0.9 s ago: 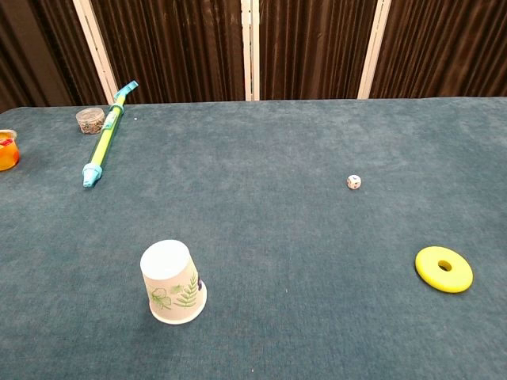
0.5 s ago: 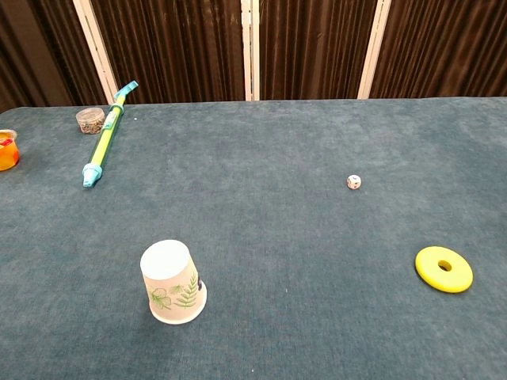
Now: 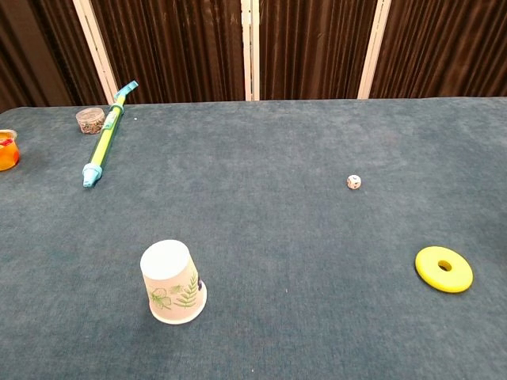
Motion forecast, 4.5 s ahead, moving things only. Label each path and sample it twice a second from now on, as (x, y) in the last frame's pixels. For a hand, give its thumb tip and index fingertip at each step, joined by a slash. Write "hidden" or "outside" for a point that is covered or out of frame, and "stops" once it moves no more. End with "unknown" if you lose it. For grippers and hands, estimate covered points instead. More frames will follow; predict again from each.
small white die: (354, 182) (354, 182) (354, 182) (354, 182) (353, 182) (353, 180) (361, 159) (444, 183) (492, 193) (490, 187)
right robot hand: outside (421, 150)/(411, 121) (376, 174)/(362, 147) (364, 185)/(356, 169) (357, 188)/(349, 175) (351, 184)/(347, 175) (358, 159)/(351, 142) (434, 160)/(411, 111) (480, 161)/(447, 93) outside

